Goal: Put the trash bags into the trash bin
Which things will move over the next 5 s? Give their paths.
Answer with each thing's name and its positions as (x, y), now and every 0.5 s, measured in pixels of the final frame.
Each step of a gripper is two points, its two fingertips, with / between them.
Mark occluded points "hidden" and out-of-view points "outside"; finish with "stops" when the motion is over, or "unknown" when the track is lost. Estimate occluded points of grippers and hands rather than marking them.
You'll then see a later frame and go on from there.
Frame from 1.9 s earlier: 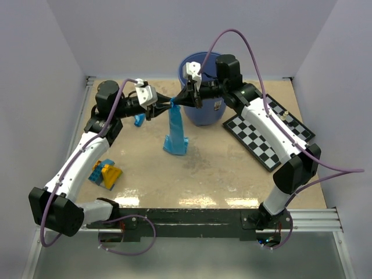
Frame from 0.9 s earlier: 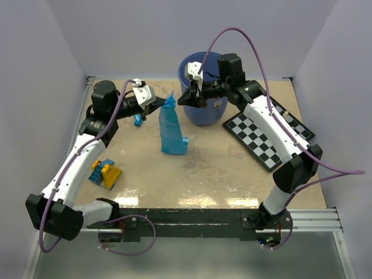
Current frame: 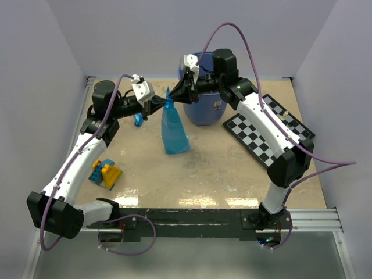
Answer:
unrolled blue trash bag: (173, 129) (173, 126) (172, 126) (174, 125) (173, 126) (173, 126) (173, 127) (174, 127) (175, 126) (171, 126) (165, 125)
robot's left gripper: (169, 102)/(169, 102) (166, 97)/(166, 97) (166, 98)/(166, 98) (167, 98)/(167, 98) (166, 98)/(166, 98) (166, 98)/(166, 98) (167, 99)/(167, 99) (167, 101)/(167, 101) (167, 101)/(167, 101) (163, 98)/(163, 98) (160, 98)/(160, 98)
robot's right gripper: (167, 100)/(167, 97) (169, 98)/(169, 98) (170, 98)/(170, 93) (163, 101)/(163, 94) (171, 91)/(171, 83) (172, 97)/(173, 86) (166, 103)/(166, 95) (169, 101)/(169, 93) (166, 100)/(165, 99) (172, 99)/(172, 99) (180, 97)/(180, 97)

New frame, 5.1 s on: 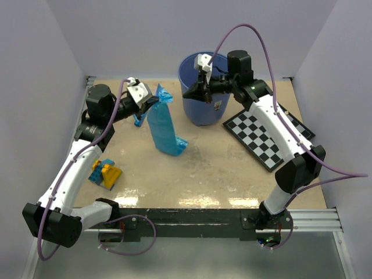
unrolled blue trash bag: (164, 125) (165, 126) (169, 127) (167, 125) (166, 124) (168, 126) (168, 124) (174, 120) (180, 117) (182, 118) (180, 115)
robot's left gripper: (159, 98)/(159, 98) (163, 103)/(163, 103) (166, 103)/(166, 103) (165, 100)/(165, 100) (159, 98)/(159, 98) (164, 99)/(164, 99) (161, 98)/(161, 98) (158, 99)/(158, 99) (153, 100)/(155, 103) (159, 66)/(169, 78) (170, 71)/(178, 76)
robot's right gripper: (182, 96)/(182, 96) (177, 100)/(177, 91) (167, 106)/(166, 97) (167, 100)/(167, 100) (181, 98)/(181, 97) (164, 101)/(164, 92) (164, 98)/(164, 98) (178, 94)/(178, 94) (185, 90)/(185, 90) (178, 89)/(178, 89) (175, 82)/(175, 82)

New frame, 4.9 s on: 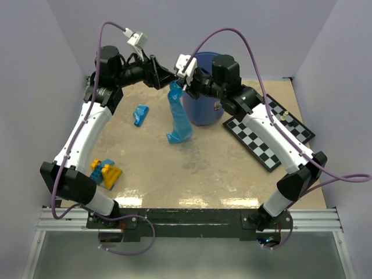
unrolled blue trash bag: (180, 115) (183, 111) (184, 108) (182, 105) (179, 103) (178, 105) (174, 103) (173, 106) (172, 110) (173, 110) (175, 110)
robot's left gripper: (168, 70)/(178, 76) (172, 78)/(175, 80) (175, 82)/(178, 86) (172, 83)/(172, 83) (167, 77)/(167, 77) (168, 79)/(168, 79) (167, 78)/(167, 78) (168, 84)/(168, 84) (169, 92)/(169, 92) stops
robot's right gripper: (176, 83)/(176, 83) (180, 76)/(180, 76) (180, 75)/(180, 75) (183, 76)/(189, 69) (175, 68)/(184, 60) (164, 74)/(172, 69) (166, 83)/(174, 77) (169, 92)/(177, 82) (170, 88)/(174, 79) (168, 95)/(169, 88) (171, 96)/(171, 96)

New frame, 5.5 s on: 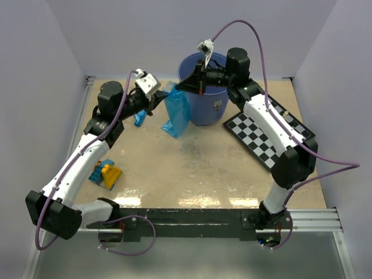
unrolled blue trash bag: (177, 110) (178, 112) (178, 116) (179, 117) (178, 118) stops
robot's left gripper: (166, 94)/(166, 94) (164, 87)/(173, 101) (164, 78)/(171, 92) (168, 87)/(172, 97) (173, 97)/(173, 97) (168, 87)/(168, 87) (168, 85)/(168, 85) (169, 87)/(169, 87) (169, 85)/(169, 85) (168, 87)/(168, 87) (170, 89)/(170, 89)
robot's right gripper: (176, 86)/(176, 86) (176, 89)/(176, 89) (175, 95)/(175, 95) (175, 98)/(175, 98) (177, 98)/(177, 97) (166, 89)/(173, 76) (164, 88)/(169, 81) (168, 90)/(169, 87) (167, 88)/(168, 85) (166, 90)/(169, 83) (167, 92)/(167, 86)

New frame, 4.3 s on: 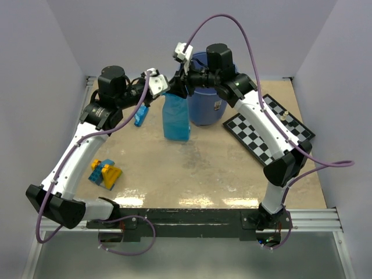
unrolled blue trash bag: (176, 117) (177, 118) (176, 119) (177, 119) (177, 120) (176, 121) (174, 118) (174, 113) (177, 110) (178, 109) (178, 115)
robot's left gripper: (168, 87)/(168, 87) (169, 89)/(169, 89) (169, 89)/(169, 89) (169, 92)/(169, 92) (169, 91)/(169, 91) (169, 90)/(169, 90) (169, 89)/(169, 89) (155, 81)/(164, 87) (148, 84)/(153, 86) (151, 76)/(157, 86) (169, 85)/(172, 96)
robot's right gripper: (166, 90)/(169, 83) (166, 92)/(167, 85) (167, 89)/(168, 86) (168, 89)/(169, 85) (170, 93)/(171, 86) (167, 97)/(168, 91) (167, 94)/(167, 94) (174, 84)/(174, 84) (182, 73)/(182, 73) (181, 82)/(181, 82) (179, 86)/(179, 86)

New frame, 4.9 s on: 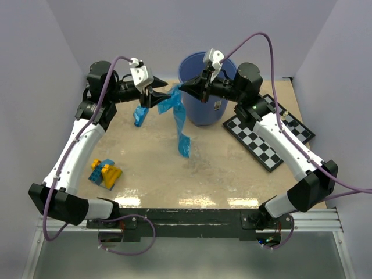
unrolled blue trash bag: (178, 115) (177, 113) (172, 114) (170, 113) (167, 108) (172, 106) (169, 107) (166, 106) (162, 103) (156, 98) (155, 99)
robot's left gripper: (168, 84)/(171, 95) (176, 90)/(176, 90) (167, 86)/(167, 86) (169, 86)/(169, 86) (165, 87)/(165, 87) (159, 84)/(159, 84) (157, 86)/(157, 86) (152, 79)/(152, 79) (149, 76)/(149, 76) (147, 79)/(147, 79) (141, 81)/(141, 81)
robot's right gripper: (179, 86)/(179, 86) (179, 86)/(179, 86) (179, 91)/(183, 84) (171, 100)/(174, 93) (169, 96)/(169, 96) (183, 95)/(183, 95) (187, 90)/(196, 79) (151, 93)/(164, 76) (149, 85)/(162, 74) (160, 76)/(162, 74) (176, 76)/(176, 76)

